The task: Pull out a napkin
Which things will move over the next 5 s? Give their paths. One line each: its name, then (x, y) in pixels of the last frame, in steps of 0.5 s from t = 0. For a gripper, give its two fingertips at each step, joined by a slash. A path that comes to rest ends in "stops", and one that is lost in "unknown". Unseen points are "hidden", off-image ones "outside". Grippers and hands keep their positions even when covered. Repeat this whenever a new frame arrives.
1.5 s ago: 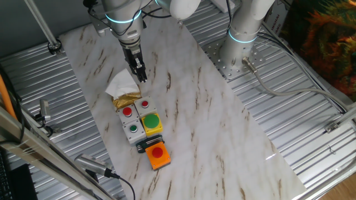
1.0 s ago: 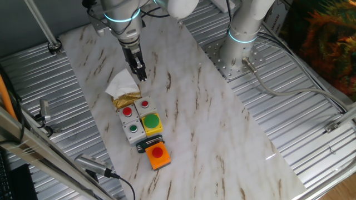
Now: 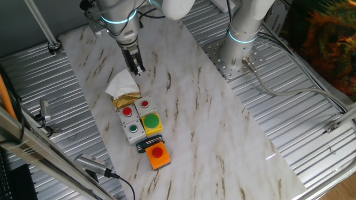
gripper: (138, 76)/(138, 76) (137, 76)/(137, 76) (122, 76)/(122, 76) (122, 75)/(122, 75) (116, 79)/(116, 79) (115, 84)/(113, 80) (115, 88)/(111, 81) stops

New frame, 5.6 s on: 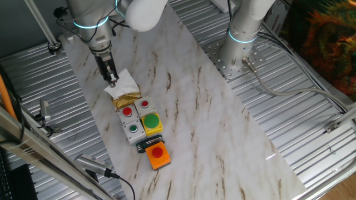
white paper napkin: (122, 85) (122, 85) (122, 85) (122, 84) (122, 83) (125, 78) (130, 71) (133, 67) (134, 63) (130, 58) (126, 57)
gripper: (113, 87)/(112, 85) (113, 86)/(113, 86) (111, 85)/(111, 85) (110, 82)/(110, 82) (112, 78)/(112, 78) (115, 73)/(115, 73) (118, 66)/(118, 66) (122, 64)/(122, 64) (123, 58)/(123, 58) (120, 56)/(120, 56) (112, 60)/(112, 60)

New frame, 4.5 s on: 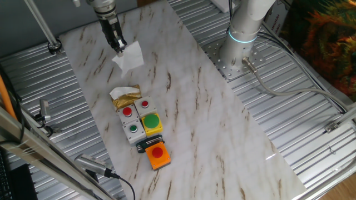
white paper napkin: (130, 58) (126, 57) (122, 56) (120, 56) (119, 56) (123, 68) (126, 77) stops
gripper: (120, 56)/(120, 56) (112, 60)/(112, 60) (110, 58)/(110, 58) (110, 54)/(110, 54) (110, 54)/(110, 54) (111, 56)/(109, 54) (114, 60)/(107, 53) (116, 63)/(106, 50) (118, 65)/(110, 50) (125, 71)/(117, 55) (136, 75)/(130, 61)

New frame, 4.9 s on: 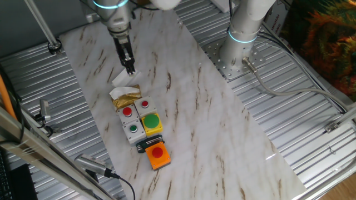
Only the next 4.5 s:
gripper: (133, 75)/(128, 61) (147, 75)/(141, 61) (149, 77)/(145, 66) (147, 77)/(143, 66) (144, 76)/(142, 70) (143, 75)/(142, 72) (139, 74)/(139, 74) stops

